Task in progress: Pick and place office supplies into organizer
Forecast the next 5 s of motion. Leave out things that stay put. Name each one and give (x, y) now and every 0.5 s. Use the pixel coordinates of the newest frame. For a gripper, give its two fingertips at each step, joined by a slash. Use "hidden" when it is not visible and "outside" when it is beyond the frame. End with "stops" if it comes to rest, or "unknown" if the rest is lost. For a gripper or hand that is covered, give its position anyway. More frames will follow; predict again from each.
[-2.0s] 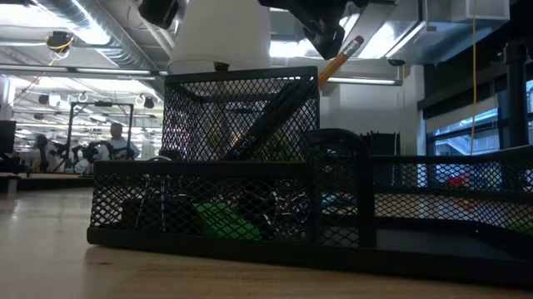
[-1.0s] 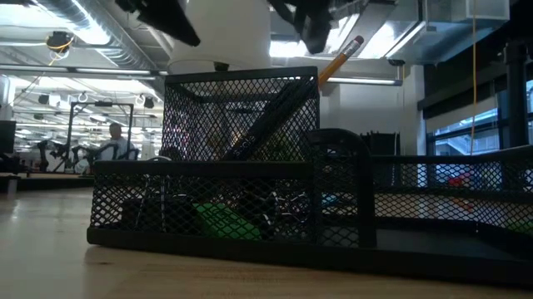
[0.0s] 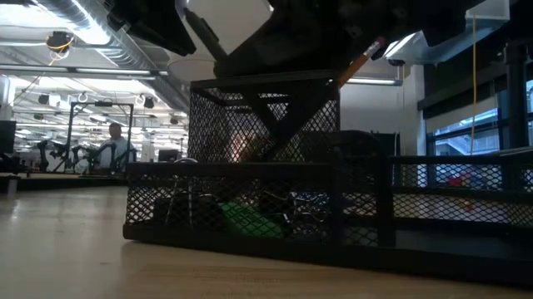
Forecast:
black pen: (236, 81) (243, 132) stops
left gripper: (186, 56)/(196, 51) (186, 56)/(196, 51) (188, 55)/(198, 49) (216, 96)/(225, 91) (243, 137)/(252, 133) (255, 170)/(269, 167) (262, 187)/(279, 185) (266, 190)/(284, 188) (271, 191)/(288, 190) (277, 193)/(291, 191) (277, 193)/(291, 191)
right gripper: (215, 71)/(222, 63) (217, 71)/(217, 56) (361, 51)/(326, 39) (376, 103)/(365, 94) (391, 154)/(404, 149) (449, 152)/(459, 138) (461, 150)/(472, 133) (459, 154)/(470, 137) (467, 160)/(478, 143) (475, 166)/(486, 149) (471, 190)/(484, 174)

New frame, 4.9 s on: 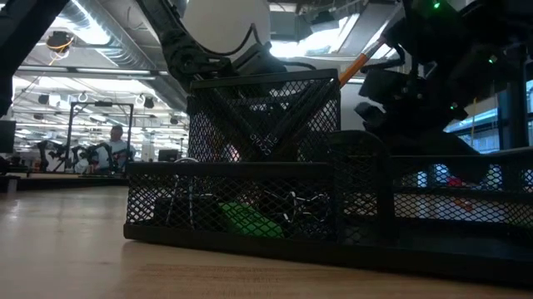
blue sticky note pad: hidden hidden hidden hidden hidden (359, 65) (429, 13) (469, 36) (452, 96) (437, 147) (408, 157)
left gripper: (277, 193)/(291, 191) (277, 193)/(291, 191) (277, 193)/(291, 191) (277, 192)/(291, 190) (275, 175)/(288, 172) (258, 154)/(268, 149) (238, 147)/(246, 143) (234, 147)/(241, 142) stops
right gripper: (475, 184)/(488, 168) (454, 214)/(469, 201) (452, 217)/(467, 203) (391, 200)/(404, 195) (356, 140)/(366, 139) outside outside outside (441, 37)/(451, 32) (422, 96)/(431, 90) (396, 114)/(405, 109)

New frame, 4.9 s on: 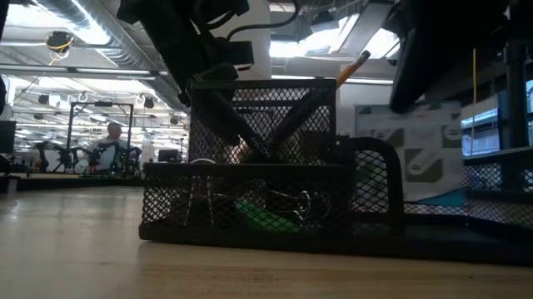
blue sticky note pad: (409, 154) (406, 168) (421, 175) (425, 177) (426, 223) stops
right gripper: (396, 113)/(405, 108) (396, 120)/(406, 115) (411, 130)/(420, 125) (416, 132)/(425, 128) (413, 134)/(403, 127) (468, 103)/(458, 96) (482, 117)/(493, 111) (483, 138)/(511, 136) (445, 180)/(476, 188) (453, 194)/(484, 198) (456, 205)/(484, 207)

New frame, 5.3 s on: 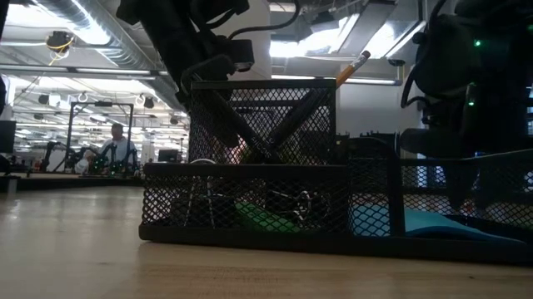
yellow pencil: (463, 204) (460, 203) (436, 202) (410, 201) (385, 200) (363, 200) (353, 200) stops
left gripper: (230, 147)/(238, 144) (230, 147)/(238, 144) (230, 147)/(238, 144) (231, 147)/(239, 144) (234, 158)/(243, 155) (241, 181)/(251, 178) (245, 192)/(256, 190) stops
right gripper: (456, 209)/(481, 211) (461, 210)/(471, 211) (460, 210)/(469, 210) (453, 210)/(461, 210) (440, 210)/(447, 209) (423, 209)/(429, 207) (414, 207)/(421, 205) (412, 205)/(420, 204) (408, 197)/(420, 198) (410, 177)/(423, 186) (413, 171)/(426, 177)

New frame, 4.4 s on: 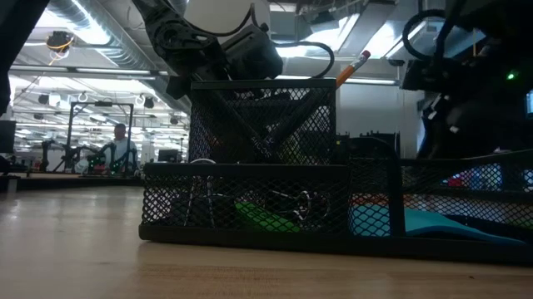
yellow pencil: (352, 200) (352, 200) (352, 200) (352, 200) (352, 200) (352, 200) (352, 200) (352, 200) (352, 200) (349, 192) (337, 152)
left gripper: (247, 194)/(257, 193) (247, 194)/(257, 193) (247, 194)/(257, 193) (247, 194)/(257, 193) (247, 194)/(257, 193) (247, 194)/(257, 193) (247, 194)/(257, 193) (247, 194)/(257, 193) (245, 194)/(258, 193) (240, 179)/(253, 177) (223, 161)/(237, 158)
right gripper: (410, 179)/(423, 188) (413, 172)/(425, 179) (416, 166)/(428, 170) (413, 170)/(425, 173) (410, 176)/(421, 180) (406, 182)/(418, 185) (403, 191)/(413, 195) (403, 202)/(413, 209) (405, 203)/(413, 209) (403, 193)/(410, 196) (400, 175)/(407, 177)

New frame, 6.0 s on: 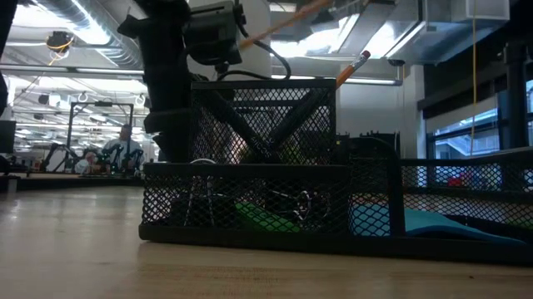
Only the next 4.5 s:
yellow pencil: (305, 12) (298, 55) (291, 98) (287, 121) stops
left gripper: (183, 184)/(198, 183) (184, 185)/(199, 184) (185, 186)/(200, 184) (185, 186)/(200, 184) (185, 186)/(200, 184) (185, 186)/(200, 184) (185, 186)/(200, 184) (187, 185)/(202, 183) (192, 183)/(207, 181) (198, 179)/(212, 178)
right gripper: outside outside (360, 43)/(368, 49) (369, 51)/(354, 20) outside outside outside outside outside (515, 191)/(531, 193)

